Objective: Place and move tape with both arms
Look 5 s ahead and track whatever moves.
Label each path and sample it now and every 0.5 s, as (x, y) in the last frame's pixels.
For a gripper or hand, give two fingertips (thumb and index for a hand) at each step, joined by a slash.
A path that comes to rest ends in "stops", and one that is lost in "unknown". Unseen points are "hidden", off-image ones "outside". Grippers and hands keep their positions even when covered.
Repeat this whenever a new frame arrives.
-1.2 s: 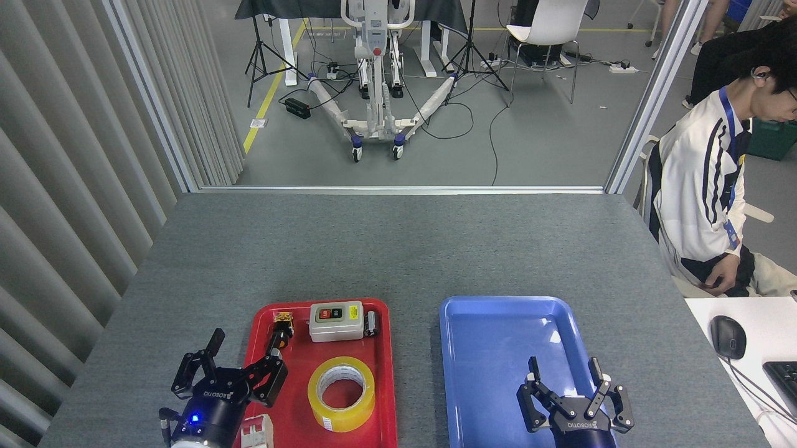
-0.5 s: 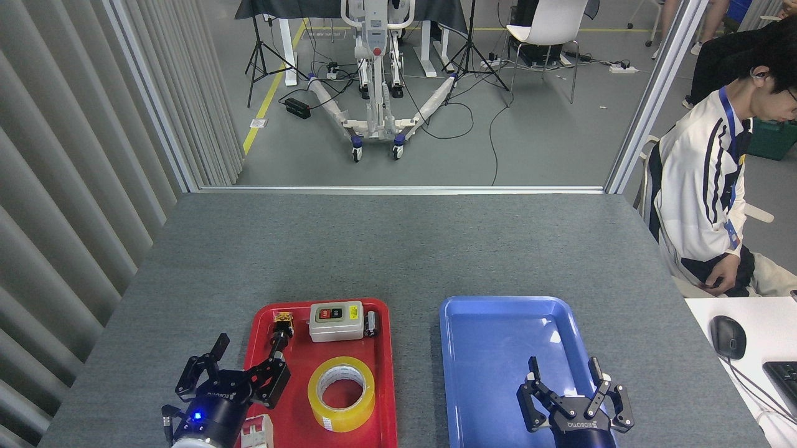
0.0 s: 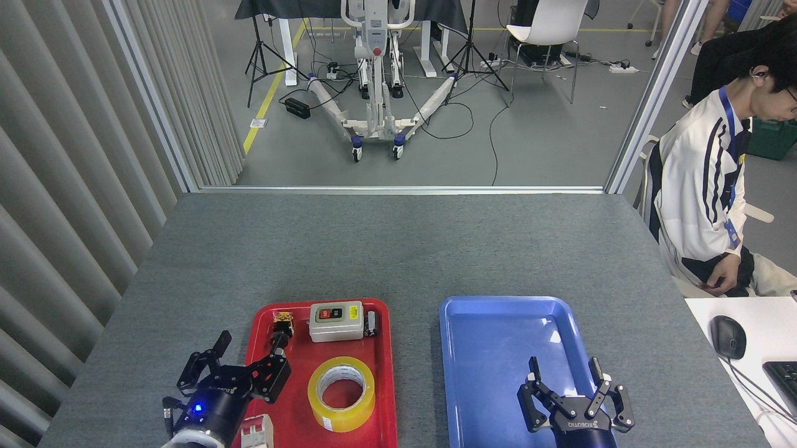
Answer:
yellow tape roll: (341, 393) (341, 393) (341, 393) (341, 393) (341, 395) (379, 383) (432, 365) (445, 372) (454, 388) (477, 389) (522, 378)
person's hand: (707, 284)/(710, 292) (712, 287)/(709, 294) (746, 269)/(741, 277) outside outside outside outside outside (751, 214)/(745, 224) (739, 242)/(734, 256) (747, 239)/(742, 258)
robot's left gripper: (230, 331)/(280, 333) (274, 330)/(320, 342) (267, 365)/(311, 379) (281, 360)/(324, 374) (318, 381)/(321, 382) (352, 367)/(352, 367) (423, 351)/(423, 351) (435, 358)/(435, 358) (447, 375)/(447, 375) (407, 342)/(425, 357) (308, 323)/(350, 333)
robot's right gripper: (589, 357)/(534, 357) (589, 358)/(534, 358) (589, 358)/(534, 358) (589, 358)/(534, 358) (589, 359)/(534, 359) (590, 363)/(535, 363) (543, 358)/(492, 377) (485, 395)/(447, 445) (440, 421)/(439, 423) (444, 418)/(444, 418) (499, 382)/(499, 382)

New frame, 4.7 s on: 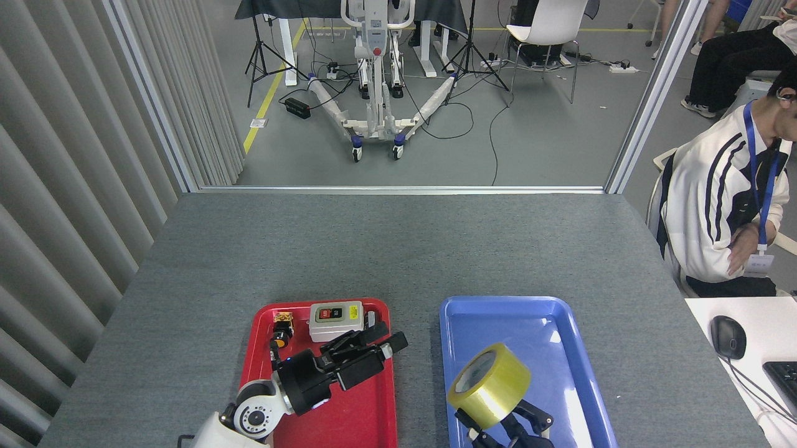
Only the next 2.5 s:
yellow tape roll: (488, 386) (537, 375) (541, 367) stops
person's hand: (732, 256)/(729, 273) (754, 230)/(748, 252) (744, 233)/(734, 246) (740, 242)/(733, 254) (728, 249)/(722, 266) (712, 258)/(705, 273)
robot's left gripper: (385, 327)/(403, 338) (287, 328)/(335, 336) (277, 321)/(325, 326) (271, 312)/(320, 317) stops
robot's right gripper: (462, 402)/(462, 402) (514, 390)/(514, 390) (556, 375)/(512, 397) (582, 336)/(530, 346) (605, 349)/(548, 343) (606, 348)/(549, 344)

